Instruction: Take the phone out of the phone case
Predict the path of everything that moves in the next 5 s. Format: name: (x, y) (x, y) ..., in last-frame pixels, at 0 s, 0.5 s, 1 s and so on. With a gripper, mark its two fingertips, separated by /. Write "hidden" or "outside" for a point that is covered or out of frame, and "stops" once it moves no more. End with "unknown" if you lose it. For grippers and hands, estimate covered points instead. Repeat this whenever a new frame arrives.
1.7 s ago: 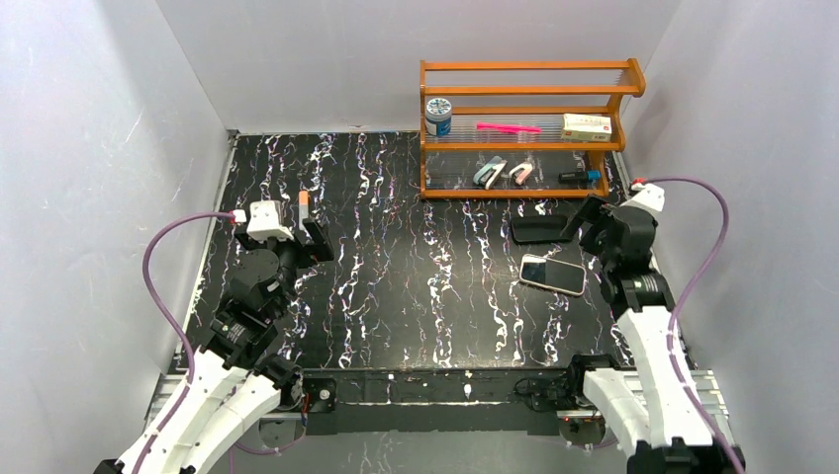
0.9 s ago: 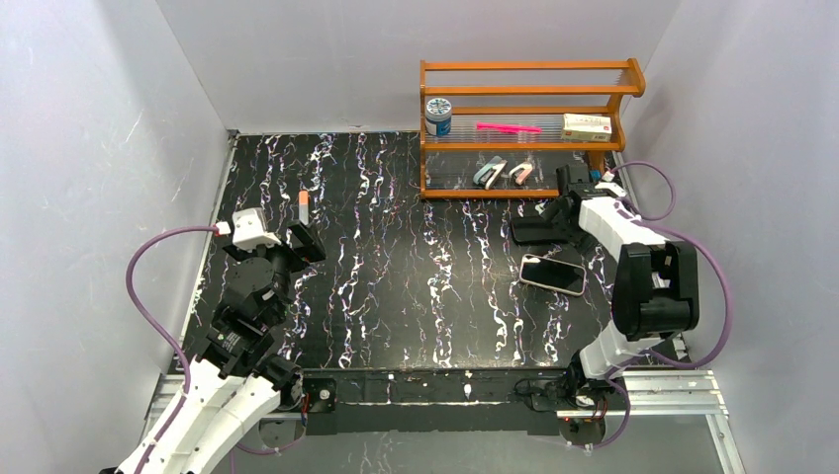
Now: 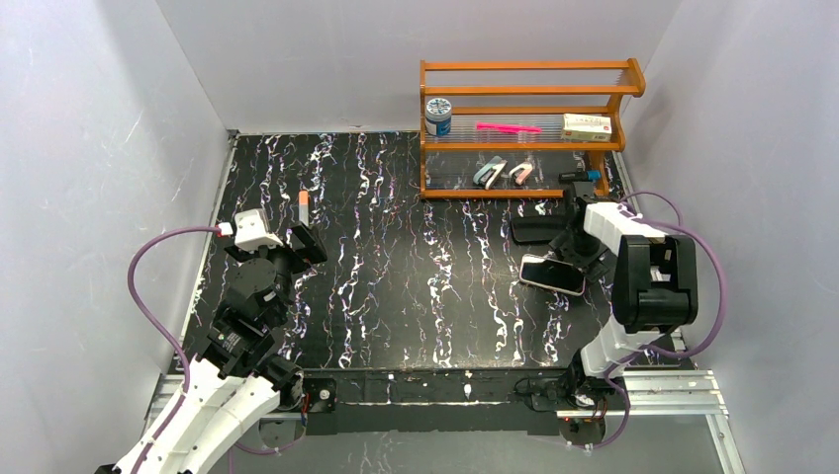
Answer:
black smartphone: (552, 274) (532, 271) (500, 263) (485, 258) (485, 258) (481, 258) (476, 258) (458, 266) (438, 265) (429, 266) (425, 265)
cream phone case: (552, 274) (532, 271) (500, 263) (485, 258) (485, 258) (481, 258) (476, 258) (458, 266) (438, 265) (429, 266) (425, 265)
robot's left gripper: (275, 235)/(314, 223) (275, 235)/(315, 224) (279, 235)/(319, 225) (282, 236)/(322, 226) (288, 237)/(328, 229) (311, 238)/(350, 234) (329, 239)/(366, 236) (351, 250)/(385, 243) (375, 259)/(405, 246) (396, 265)/(419, 246) (418, 260)/(423, 256)
robot's right gripper: (564, 260)/(589, 285) (548, 258)/(574, 284) (482, 266)/(511, 284) (478, 261)/(512, 261) (478, 268)/(510, 258) (471, 276)/(501, 262) (471, 271)/(494, 262) (447, 280)/(473, 273) (431, 273)/(454, 269) (424, 273)/(444, 272) (418, 274)/(438, 272)

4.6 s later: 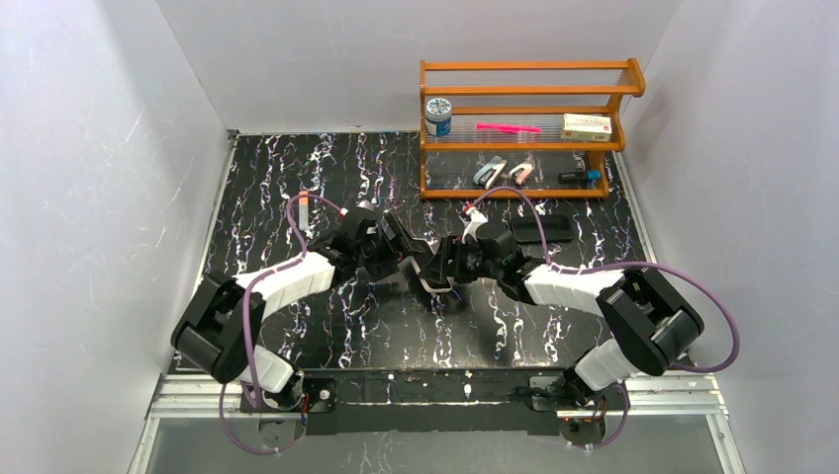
black smartphone: (427, 266) (423, 265) (411, 258) (401, 246) (407, 242) (417, 240) (420, 244) (423, 235) (423, 230) (419, 221) (419, 217)
cream phone case: (427, 266) (423, 265) (411, 258) (401, 246) (407, 242) (417, 240) (420, 244) (423, 235) (423, 230) (419, 221) (419, 217)
robot's left gripper: (402, 268)/(423, 250) (419, 259)/(421, 257) (404, 250)/(405, 249) (392, 240)/(392, 239) (403, 237)/(404, 236) (413, 238)/(413, 237) (416, 233)/(419, 230) (411, 241)/(417, 237) (417, 234)/(422, 231) (420, 256)/(422, 256) (427, 265)/(428, 267)
robot's right gripper: (421, 273)/(442, 272) (418, 274)/(438, 272) (410, 266)/(427, 263) (417, 265)/(432, 260) (419, 266)/(430, 260) (421, 265)/(421, 265) (425, 264)/(425, 264) (428, 250)/(428, 250) (427, 248)/(427, 248) (424, 238)/(423, 238) (423, 238)/(423, 238)

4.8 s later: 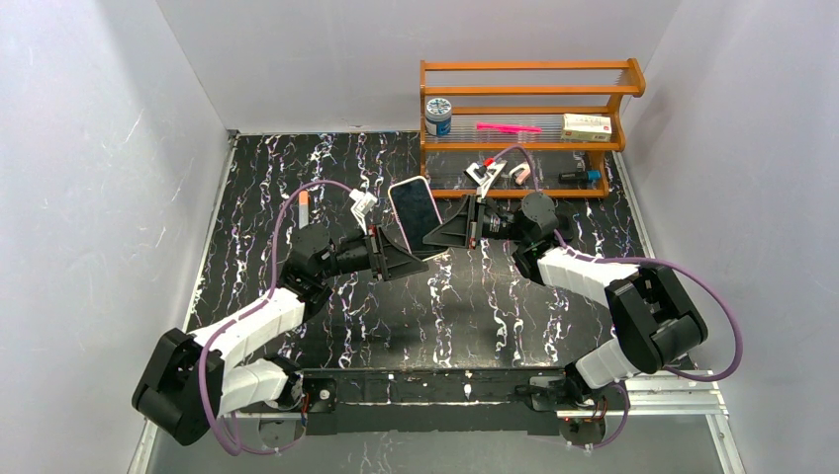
black smartphone: (418, 217) (419, 216) (421, 212) (419, 213) (419, 216) (420, 217) (417, 222) (414, 226) (411, 228) stops
cream phone case: (418, 217) (419, 216) (421, 212) (419, 213) (419, 216) (420, 217) (417, 222) (414, 226) (411, 228) stops
robot's left gripper: (426, 264)/(427, 266) (428, 264)/(428, 264) (424, 257)/(426, 258) (412, 254)/(414, 256) (389, 241)/(399, 245) (380, 227)/(400, 228) (398, 218)/(410, 215) (409, 215)/(412, 213) (412, 215)/(412, 215) (411, 218)/(412, 219) (412, 223)/(413, 223)
robot's right gripper: (423, 238)/(423, 238) (424, 238)/(424, 238) (426, 234)/(425, 234) (422, 232)/(421, 233) (421, 241)/(420, 241) (427, 238)/(427, 237) (424, 243)/(424, 243) (418, 246)/(418, 245) (424, 250)/(423, 245) (435, 269)/(433, 259) (436, 274)/(431, 264)

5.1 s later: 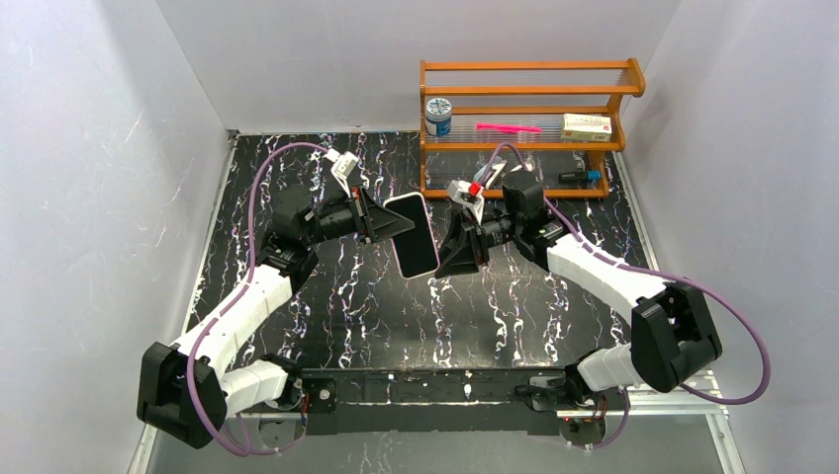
robot's right gripper: (434, 275)/(431, 267) (430, 275)/(430, 274) (416, 262)/(416, 262) (427, 270)/(427, 255) (428, 279)/(424, 263) (427, 275)/(423, 266) (427, 277)/(423, 267) (426, 274)/(423, 268) (427, 276)/(425, 270) (430, 276)/(428, 269) (427, 266)/(426, 259)

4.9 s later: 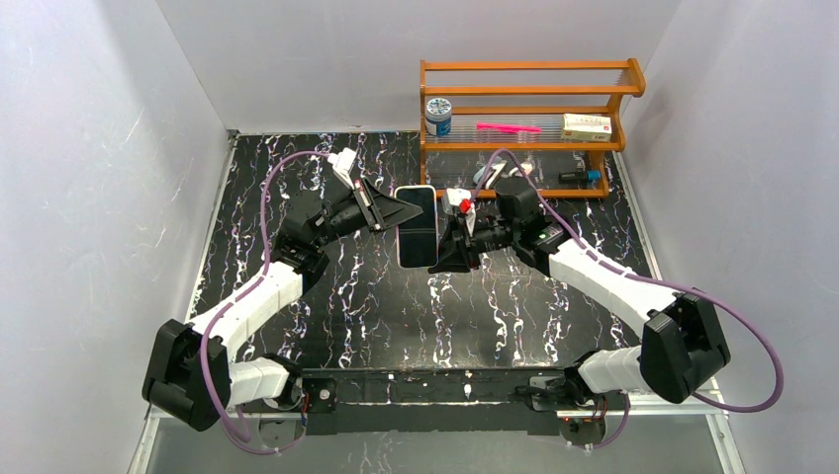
black smartphone: (417, 227) (414, 217) (407, 218) (402, 221) (401, 221) (400, 217) (401, 217) (403, 218) (415, 207) (421, 198) (422, 196)
cream phone case: (417, 227) (414, 217) (407, 218) (402, 221) (401, 221) (400, 217) (401, 216) (403, 217) (415, 206) (421, 197) (422, 195)
robot's left gripper: (422, 212)/(422, 211) (418, 202)/(419, 201) (407, 197)/(408, 197) (401, 204)/(402, 204) (401, 203)/(402, 203) (400, 199)/(401, 198) (401, 200)/(401, 199) (404, 202)/(405, 201) (406, 212)/(410, 213) (399, 225)/(408, 229) (402, 234)/(412, 239)
robot's right gripper: (427, 268)/(426, 261) (421, 243)/(422, 240) (423, 240)/(427, 234) (431, 237)/(439, 226) (426, 240)/(429, 238) (424, 239)/(425, 237) (418, 242)/(417, 240) (412, 238)/(412, 237) (422, 229)/(422, 229) (431, 218)/(431, 217) (432, 218)/(431, 217)

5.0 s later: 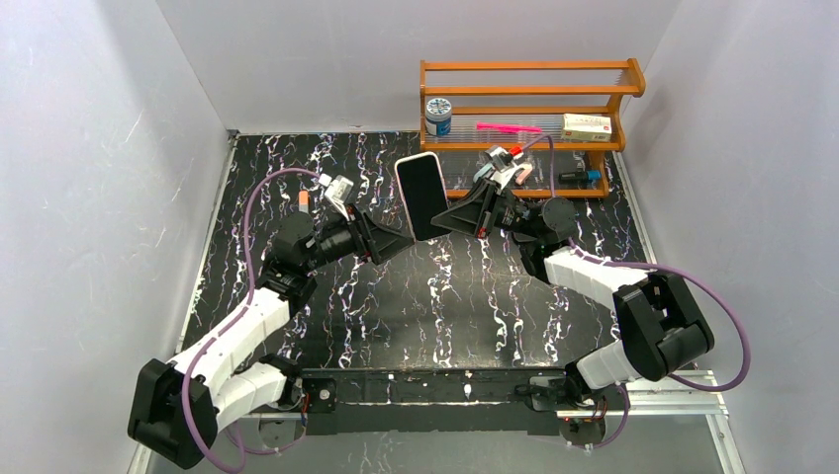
black smartphone: (422, 196) (423, 198) (421, 199) (422, 195) (418, 243) (427, 241) (442, 237) (439, 254) stops
cream phone case: (422, 195) (423, 196) (421, 198) (421, 194) (406, 159) (397, 187) (396, 241) (402, 256) stops
robot's left gripper: (402, 234)/(412, 239) (411, 231)/(419, 236) (421, 222)/(422, 223) (420, 217)/(420, 217) (406, 179)/(407, 179) (395, 208)/(396, 208) (391, 261)/(392, 260) (397, 274)/(399, 273) (390, 279)/(406, 272) (370, 276)/(401, 268) (346, 250)/(380, 247)
robot's right gripper: (432, 218)/(431, 217) (432, 220)/(431, 219) (429, 222)/(428, 221) (428, 221)/(427, 220) (428, 267)/(427, 266) (435, 262)/(436, 261) (446, 255)/(448, 255) (442, 270)/(444, 270) (432, 270)/(437, 272) (427, 265)/(447, 271) (430, 259)/(455, 263)

